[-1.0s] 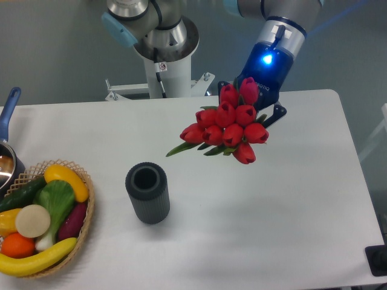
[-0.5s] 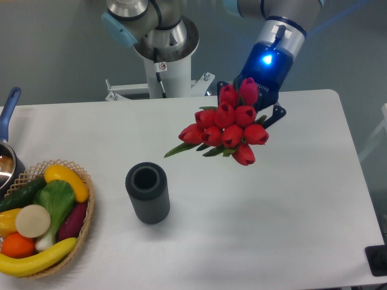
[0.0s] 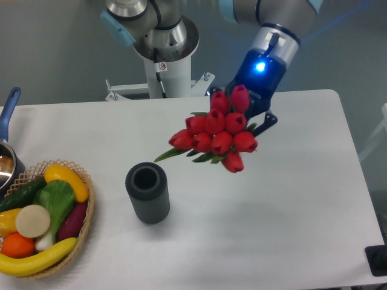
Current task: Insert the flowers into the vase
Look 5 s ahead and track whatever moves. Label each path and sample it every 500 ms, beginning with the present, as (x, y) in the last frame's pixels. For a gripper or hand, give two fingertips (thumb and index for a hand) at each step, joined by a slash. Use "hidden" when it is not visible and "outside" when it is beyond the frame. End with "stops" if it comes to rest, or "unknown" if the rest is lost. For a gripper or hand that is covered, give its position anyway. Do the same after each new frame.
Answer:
red tulip bouquet: (216, 132) (181, 129) (143, 120) (126, 120) (114, 124) (121, 145) (128, 164) (128, 167) (125, 165) (130, 164) (135, 164)
human hand: outside outside outside outside (133, 241)/(171, 225) (134, 264)/(164, 258) outside outside outside outside outside
gripper: (227, 151)/(216, 145) (193, 158)/(183, 151) (151, 151)/(142, 142) (129, 144)/(120, 134) (119, 148)/(111, 138) (126, 166)/(118, 156) (133, 180)/(125, 170) (134, 184)/(127, 174) (131, 181)/(123, 170) (138, 188)/(122, 167) (145, 191)/(123, 161)

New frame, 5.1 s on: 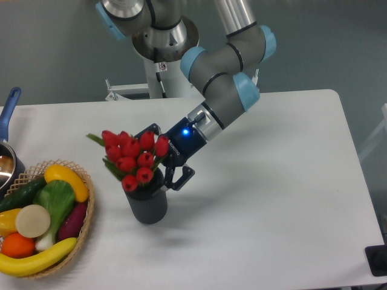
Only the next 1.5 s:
red tulip bouquet: (136, 164) (139, 156) (140, 153) (140, 153)
gripper: (149, 192)/(127, 162) (168, 185)/(144, 158) (220, 170)/(191, 151) (326, 134)/(284, 126)

